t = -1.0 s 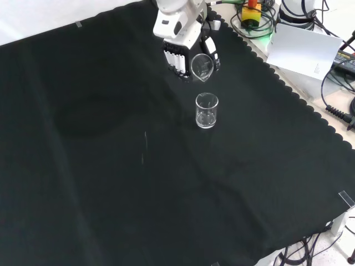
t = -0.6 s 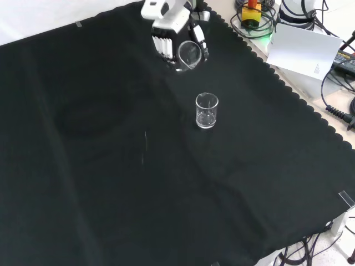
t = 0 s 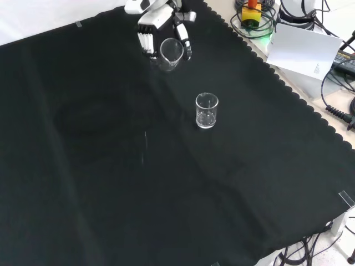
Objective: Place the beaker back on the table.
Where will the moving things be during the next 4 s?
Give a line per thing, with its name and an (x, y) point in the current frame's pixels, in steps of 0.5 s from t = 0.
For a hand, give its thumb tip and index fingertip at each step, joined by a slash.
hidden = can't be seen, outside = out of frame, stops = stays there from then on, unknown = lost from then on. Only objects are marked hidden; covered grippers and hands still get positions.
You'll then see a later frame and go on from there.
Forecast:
clear glass beaker with spout: (170, 55) (154, 68) (138, 82) (133, 88) (134, 93) (132, 98) (134, 98) (128, 100) (130, 101)
white and black robot hand: (187, 57)/(155, 60) (171, 70)/(140, 73) (155, 83)/(125, 86) (149, 89)/(119, 93) (150, 94)/(120, 97) (148, 98)/(119, 102) (150, 99)/(121, 103) (143, 100)/(112, 106) (147, 99)/(110, 109)

